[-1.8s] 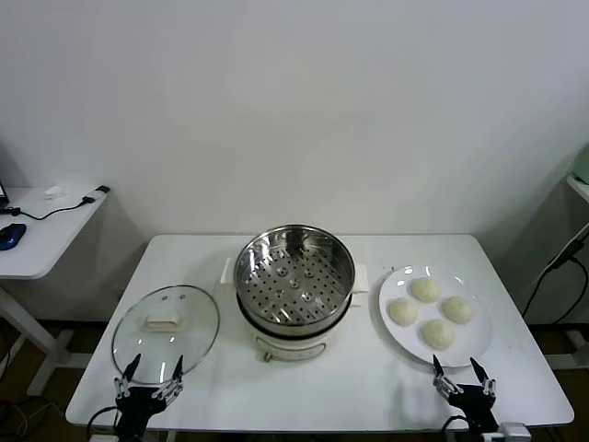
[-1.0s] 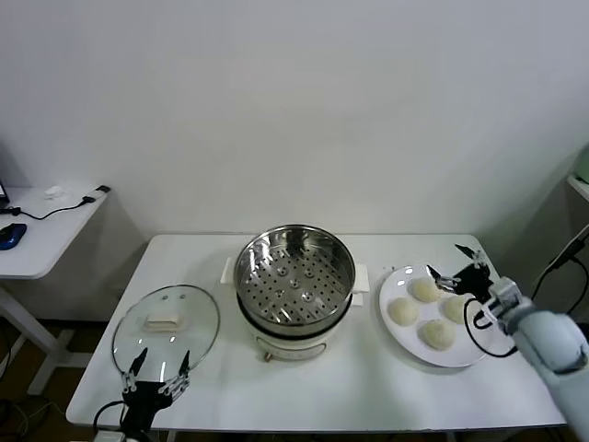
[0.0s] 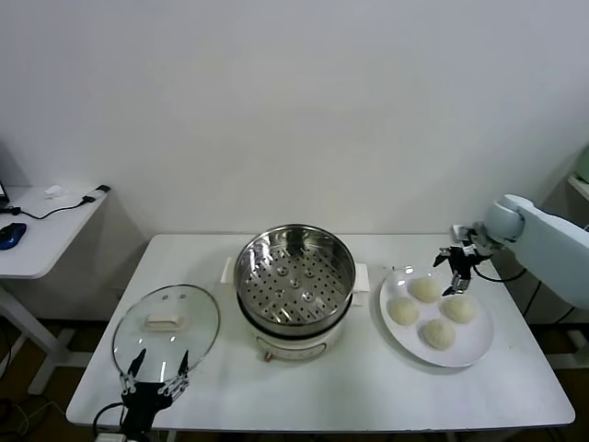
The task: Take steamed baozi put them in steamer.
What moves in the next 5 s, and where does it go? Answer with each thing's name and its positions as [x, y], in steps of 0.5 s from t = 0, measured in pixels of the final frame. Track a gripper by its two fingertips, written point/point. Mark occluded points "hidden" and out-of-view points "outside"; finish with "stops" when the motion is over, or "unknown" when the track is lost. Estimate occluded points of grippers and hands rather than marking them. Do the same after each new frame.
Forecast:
white baozi: [425, 289] [425, 289] [423, 288] [402, 229] [340, 245] [301, 258] stops
robot's left gripper: [144, 350]/[185, 351] [147, 351]/[189, 352] [148, 350]/[189, 352] [149, 349]/[191, 351] [150, 349]/[191, 351] [152, 351]/[193, 353] stops
robot's right gripper: [436, 268]/[442, 297] [430, 274]/[433, 301] [428, 278]/[430, 294] [381, 205]/[389, 221] [298, 241]/[317, 251] [293, 255]/[311, 259] [290, 252]/[310, 256] [282, 246]/[314, 254] [349, 212]/[377, 236] [410, 256]/[422, 288] [415, 286]/[420, 317]

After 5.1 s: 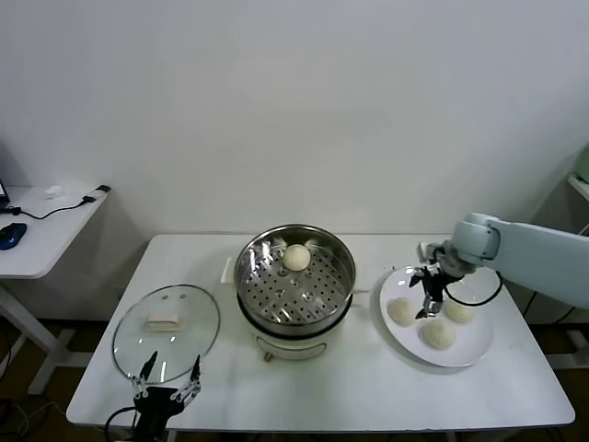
white baozi: [402, 311] [402, 311] [403, 299] [389, 249] [309, 239] [290, 258] [272, 277] stops
robot's left gripper: [155, 353]/[197, 356] [153, 355]/[194, 358] [149, 351]/[190, 354] [155, 347]/[196, 350] [155, 346]/[196, 349] [154, 348]/[196, 350] [155, 347]/[196, 349] [154, 345]/[197, 347] [153, 341]/[196, 344] [151, 338]/[193, 341] [148, 340]/[190, 342]
robot's right gripper: [415, 289]/[419, 320] [409, 298]/[411, 324] [414, 290]/[415, 309] [383, 220]/[383, 242] [301, 238]/[299, 261] [281, 266]/[279, 288] [277, 265]/[274, 291] [297, 230]/[298, 263] [412, 255]/[421, 289] [450, 300]/[456, 334] [448, 316]/[451, 349]

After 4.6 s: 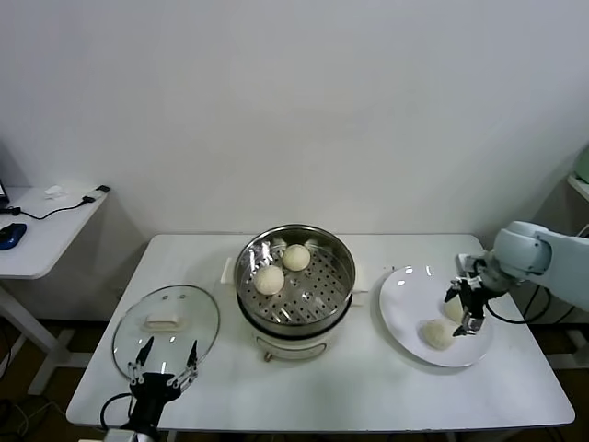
white baozi: [438, 333] [438, 332] [437, 331] [421, 269] [330, 248] [312, 276] [294, 304] [291, 309] stops
robot's right gripper: [451, 305]/[457, 338] [447, 317]/[449, 349] [445, 319]/[446, 341] [413, 246]/[419, 268] [317, 241]/[338, 258] [292, 284]/[317, 294] [279, 304]/[306, 312] [284, 269]/[320, 283] [394, 220]/[417, 250] [462, 270]/[474, 302] [469, 288]/[477, 319]

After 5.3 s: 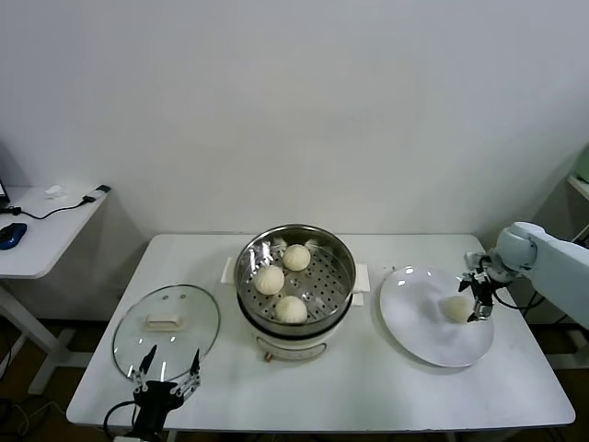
white baozi: [458, 309] [457, 308] [411, 286] [365, 264] [328, 250] [327, 269] [326, 281] stops
robot's left gripper: [154, 347]/[196, 350] [155, 346]/[196, 350] [155, 346]/[196, 349] [155, 342]/[197, 346] [153, 341]/[196, 345] [153, 340]/[195, 344] [153, 339]/[195, 343] [145, 338]/[188, 341] [130, 326]/[174, 327] [107, 316]/[154, 317] [97, 317]/[143, 323]
robot's right gripper: [464, 290]/[471, 320] [463, 298]/[467, 318] [447, 262]/[450, 280] [364, 210]/[367, 229] [334, 243]/[335, 263] [333, 264]/[334, 283] [333, 265]/[335, 294] [323, 227]/[320, 259] [378, 163]/[356, 188] [444, 205]/[412, 219] [462, 318]/[427, 321]

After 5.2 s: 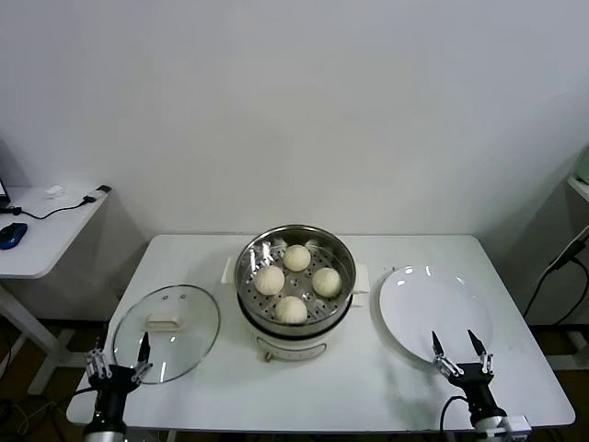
glass lid with white handle: [166, 333] [166, 333] [166, 333] [166, 333] [166, 333] [164, 332] [154, 319] [150, 286] [206, 271] [267, 265] [294, 269]
robot's left gripper: [105, 322]/[145, 332] [131, 329]/[150, 345] [145, 317]/[157, 336] [150, 304]/[160, 322] [150, 308]/[156, 319] [151, 312]/[152, 314] [141, 301]/[142, 302] [122, 258]/[123, 260] [181, 240]/[182, 243] [246, 235]/[247, 238] [282, 235]/[283, 238]
robot's right gripper: [469, 330]/[433, 331] [473, 345]/[435, 345] [475, 352]/[436, 351] [479, 359]/[440, 359] [475, 362]/[437, 361] [477, 361]/[438, 360] [478, 358]/[440, 357] [479, 357]/[440, 355] [472, 357]/[434, 356] [475, 361]/[436, 360] [482, 362]/[443, 359]

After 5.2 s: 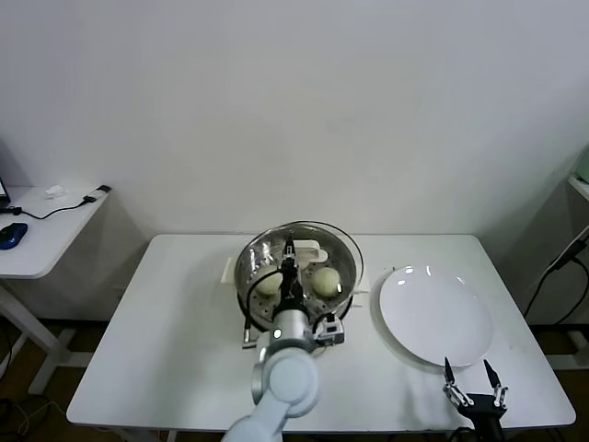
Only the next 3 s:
robot's left gripper: [286, 239]/[286, 242] [286, 243]/[286, 245] [283, 247]/[283, 249] [282, 243]/[284, 257] [270, 238]/[283, 265] [196, 240]/[235, 257] [161, 294]/[200, 299]
robot's right gripper: [485, 360]/[446, 357] [488, 358]/[448, 354] [489, 358]/[449, 354] [486, 356]/[447, 352] [483, 354]/[443, 351] [483, 344]/[443, 341] [479, 341]/[440, 338]

